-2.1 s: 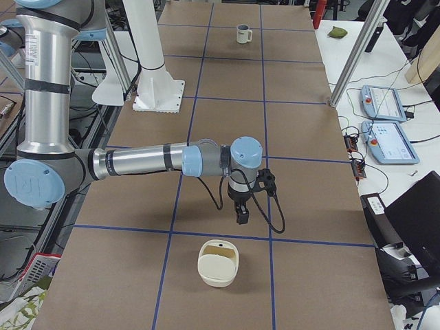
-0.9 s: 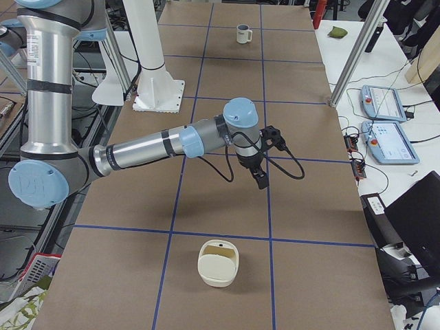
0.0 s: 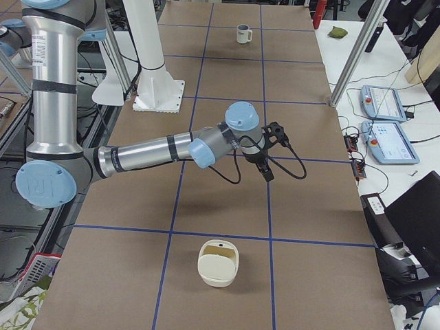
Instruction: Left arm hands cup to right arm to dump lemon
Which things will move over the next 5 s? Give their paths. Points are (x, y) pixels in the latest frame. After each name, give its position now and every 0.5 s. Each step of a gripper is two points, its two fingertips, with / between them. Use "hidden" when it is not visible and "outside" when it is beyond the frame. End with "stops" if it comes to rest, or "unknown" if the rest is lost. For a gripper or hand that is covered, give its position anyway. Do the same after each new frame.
white mug: (243, 34) (243, 34) (243, 34) (243, 34) (243, 34) (248, 31) (253, 29) (259, 26) (268, 27) (275, 31) (277, 41)
robot's left gripper: outside/(247, 5) (246, 13)/(244, 18) (243, 21)/(241, 27) (241, 25)/(240, 30) (241, 29)/(241, 30) (242, 27)/(242, 27) (247, 21)/(247, 22) (256, 20)/(256, 20) (264, 20)/(264, 20) (269, 27)/(270, 27) (272, 37)/(272, 37)
robot's right gripper: (257, 160)/(268, 178) (257, 149)/(266, 167) (258, 148)/(266, 166) (258, 148)/(266, 166) (257, 148)/(266, 166) (259, 144)/(268, 161) (267, 120)/(280, 134) (271, 103)/(285, 114) (269, 82)/(284, 89) (264, 66)/(276, 70) (265, 61)/(276, 65)

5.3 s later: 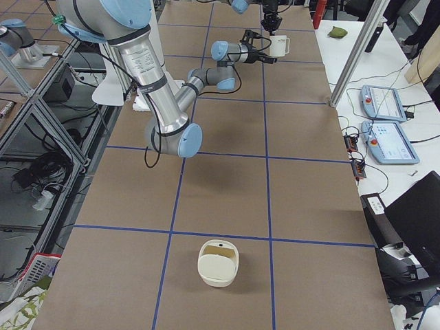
white mug: (278, 46) (277, 48) (275, 50) (274, 51) (273, 52) (272, 53) (271, 53) (270, 52) stops
robot's left gripper: (270, 41)/(271, 41) (268, 45)/(268, 45) (267, 46)/(267, 46) (266, 48)/(266, 48) (265, 48)/(265, 48) (264, 47)/(264, 47) (263, 48)/(264, 48) (262, 47)/(263, 47) (261, 47)/(261, 47) stops

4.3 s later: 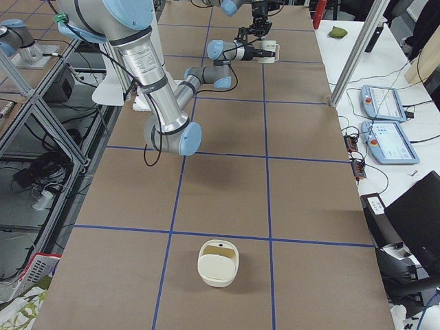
white mug: (267, 52) (266, 53) (269, 57) (271, 61) (274, 65) (280, 74) (286, 82) (269, 117) (252, 152) (239, 178) (226, 201)
yellow-green lemon: hidden hidden hidden hidden hidden hidden hidden hidden (243, 164) (235, 178) (223, 199)
robot's left gripper: (259, 47)/(260, 47) (259, 48)/(259, 47) (255, 46)/(260, 45) (255, 37)/(266, 35) (258, 29)/(266, 29) (260, 21)/(263, 23) (259, 15)/(259, 20) stops
robot's right gripper: (263, 54)/(274, 55) (262, 54)/(273, 55) (262, 55)/(272, 56) (262, 55)/(272, 57) (269, 64)/(278, 69) (280, 76)/(289, 83) (281, 81)/(286, 94) (266, 100)/(270, 116) (252, 141)/(255, 160) (237, 174)/(238, 196) (229, 187)/(229, 208)

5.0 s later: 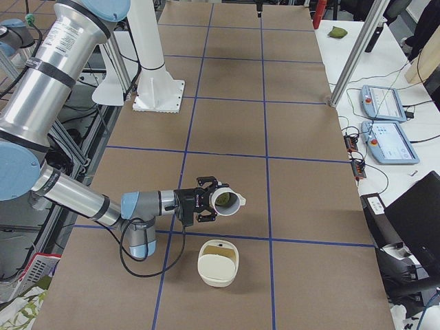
white mug: (226, 201) (226, 206) (223, 211) (220, 216) (222, 220) (224, 223) (226, 222) (225, 220) (227, 212) (231, 205) (234, 202)
robot's right gripper: (229, 187)/(229, 208) (230, 194)/(228, 211) (233, 197)/(229, 208) (224, 211)/(221, 217) (226, 220)/(223, 219) (230, 222)/(227, 217) (233, 222)/(229, 214) (232, 221)/(228, 212) (232, 209)/(229, 209) (237, 195)/(234, 206) (238, 190)/(238, 211)

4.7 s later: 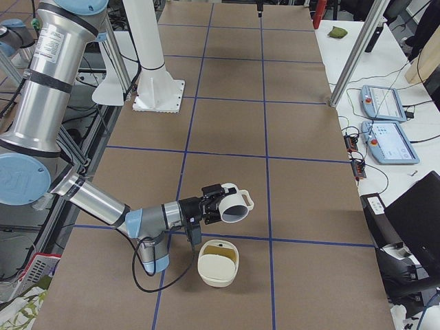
white mug: (233, 204) (235, 201) (236, 199) (254, 177) (277, 148) (298, 121) (304, 99) (297, 84) (285, 72) (277, 64) (274, 60)
robot's left gripper: (259, 14)/(257, 20) (258, 14)/(257, 20) (258, 15)/(257, 20) (259, 14)/(258, 19) (261, 13)/(259, 17) (264, 14)/(261, 18) (262, 24)/(263, 27) (267, 30)/(268, 32) (267, 33)/(270, 35) (265, 36)/(270, 37) (265, 38)/(273, 38)
robot's right gripper: (237, 191)/(236, 207) (237, 192)/(239, 215) (236, 193)/(242, 214) (247, 179)/(256, 196) (272, 146)/(284, 159) (292, 120)/(306, 131) (302, 98)/(315, 104) (288, 80)/(300, 83) (279, 69)/(289, 71) (272, 64)/(282, 67) (270, 61)/(279, 63)

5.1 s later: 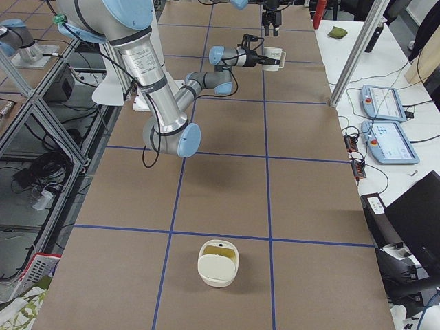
robot's left gripper: (266, 38)/(273, 39) (265, 43)/(271, 43) (263, 45)/(267, 46) (263, 46)/(266, 47) (263, 47)/(266, 47) (263, 47)/(265, 48) (263, 48)/(265, 48) (264, 48)/(265, 48) (264, 49)/(264, 49) (265, 49)/(266, 49) (268, 48)/(269, 48)
robot's right gripper: (270, 60)/(279, 62) (269, 58)/(278, 60) (269, 56)/(277, 59) (266, 55)/(275, 58) (265, 55)/(273, 58) (265, 55)/(273, 58) (265, 55)/(273, 58) (265, 55)/(273, 58) (264, 53)/(273, 57) (260, 53)/(270, 57) (253, 54)/(262, 59)

